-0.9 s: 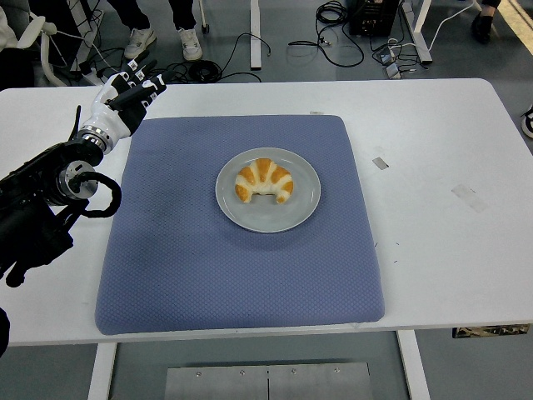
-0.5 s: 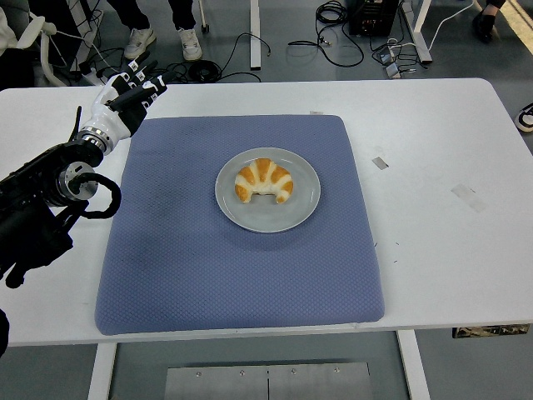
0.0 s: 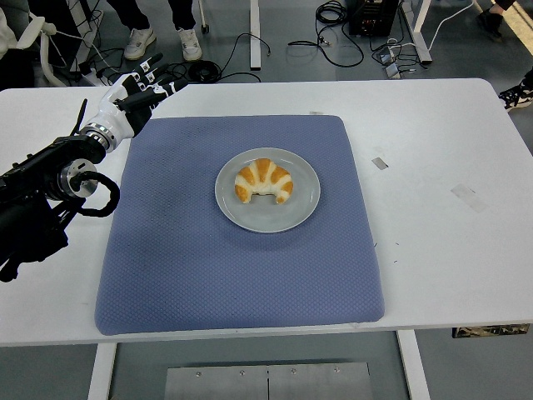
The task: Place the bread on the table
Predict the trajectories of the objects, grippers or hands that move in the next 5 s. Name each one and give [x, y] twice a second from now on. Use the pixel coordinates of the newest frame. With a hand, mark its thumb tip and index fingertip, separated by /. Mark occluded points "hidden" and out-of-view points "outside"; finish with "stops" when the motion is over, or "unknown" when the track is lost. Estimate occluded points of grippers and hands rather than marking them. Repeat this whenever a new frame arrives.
golden striped croissant: [264, 180] [264, 180] [264, 180] [264, 180] [264, 180] [264, 181] [265, 184] [266, 176] [263, 173] [233, 158] [201, 150]
black and white robot hand: [187, 82]/[162, 55] [214, 92]/[193, 56] [252, 94]/[244, 44] [252, 132]/[259, 74] [262, 181]/[283, 126] [265, 199]/[290, 146] [263, 206]/[287, 164] [269, 188]/[287, 162] [266, 182]/[283, 160] [236, 166]/[251, 144] [206, 158]/[219, 135]

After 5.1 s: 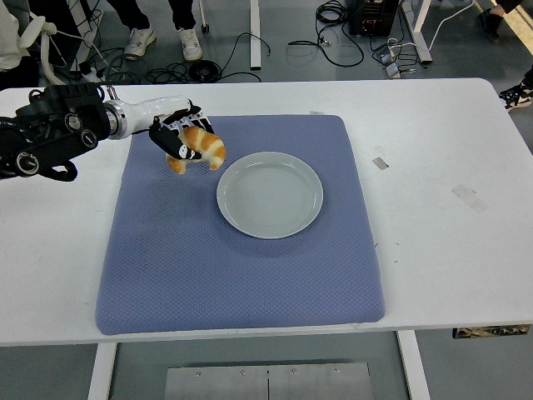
golden striped croissant: [196, 149] [186, 163] [178, 163] [181, 155] [176, 163] stops
black and white robot hand: [201, 157]/[214, 134] [190, 170]/[203, 148] [183, 171]/[196, 148] [177, 177]/[195, 121] [179, 155]/[188, 92] [180, 123]/[175, 57] [186, 101]/[172, 44] [172, 86]/[157, 38] [175, 73]/[157, 41] [185, 71]/[166, 47] [173, 72]/[157, 56]

